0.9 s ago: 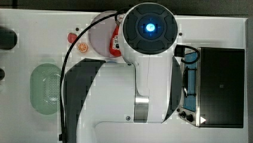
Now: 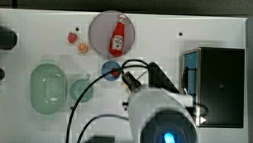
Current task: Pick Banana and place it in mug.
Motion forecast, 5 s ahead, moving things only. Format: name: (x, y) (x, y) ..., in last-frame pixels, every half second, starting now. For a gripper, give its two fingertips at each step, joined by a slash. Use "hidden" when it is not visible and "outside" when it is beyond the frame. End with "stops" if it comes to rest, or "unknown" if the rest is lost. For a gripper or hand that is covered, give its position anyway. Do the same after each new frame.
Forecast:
peeled yellow banana: (130, 88) hidden hidden hidden hidden hidden hidden hidden (77, 94) (70, 90) hidden
gripper: (149, 104)/(132, 82) (142, 93)/(128, 81) (138, 92)/(124, 84) (137, 90)/(124, 82) (133, 88)/(126, 85) (134, 90)/(127, 86) (140, 90)/(132, 85) (135, 90)/(125, 83) (84, 102)/(76, 95) (68, 99)/(61, 92) (84, 101)/(75, 90)

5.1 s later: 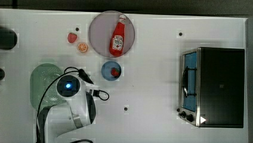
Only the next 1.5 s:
gripper: (87, 100)/(77, 86) (86, 93)/(76, 79) (104, 87)/(91, 67) (167, 95)/(155, 66)

